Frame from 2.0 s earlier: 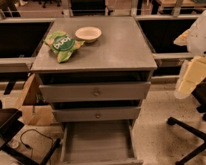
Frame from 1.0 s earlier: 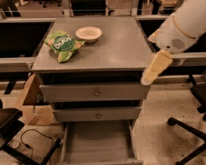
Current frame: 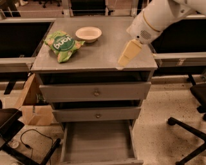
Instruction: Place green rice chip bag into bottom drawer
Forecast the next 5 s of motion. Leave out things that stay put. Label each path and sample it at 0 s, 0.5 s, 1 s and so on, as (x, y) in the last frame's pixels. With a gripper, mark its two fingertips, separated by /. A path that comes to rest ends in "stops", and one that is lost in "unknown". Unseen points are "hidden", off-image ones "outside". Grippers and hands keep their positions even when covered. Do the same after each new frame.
green rice chip bag: (63, 46) (63, 46) (63, 46) (63, 46) (63, 46) (63, 46) (63, 46) (63, 46) (62, 47) (62, 45) (63, 41)
robot gripper: (119, 68)/(127, 31) (99, 54)/(107, 21) (85, 49)/(93, 19) (74, 48)/(83, 20) (64, 47)/(72, 21) (59, 51)/(68, 26) (57, 53)/(66, 30) (56, 55)/(65, 34) (56, 56)/(64, 37) (57, 54)/(63, 39) (59, 49)/(63, 39)

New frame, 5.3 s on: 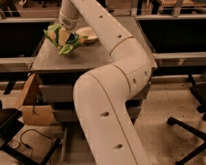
green rice chip bag: (64, 39) (72, 32) (82, 27) (90, 47) (98, 67) (107, 92) (118, 119) (116, 122) (111, 132) (110, 135) (110, 139)
robot gripper: (61, 46)/(63, 39) (66, 39)/(69, 34) (73, 34)/(76, 30) (80, 52)/(83, 48) (88, 70)/(90, 65) (98, 93)/(100, 90) (109, 119)/(111, 116) (108, 123)/(110, 120) (104, 133)/(106, 130) (105, 135)/(106, 133) (106, 138)/(107, 135)

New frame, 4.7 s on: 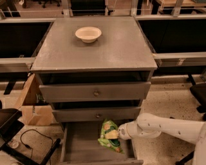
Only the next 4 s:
green rice chip bag: (110, 136) (110, 140) (109, 143) (109, 143) (110, 143) (112, 144) (114, 145) stops
robot gripper: (105, 136)/(106, 134) (106, 138)/(107, 136) (106, 141)/(107, 139) (106, 141)/(107, 139) (104, 141)/(107, 140) (103, 141)/(107, 141) (101, 141)/(107, 142) (94, 151)/(100, 151) (86, 162)/(93, 160)

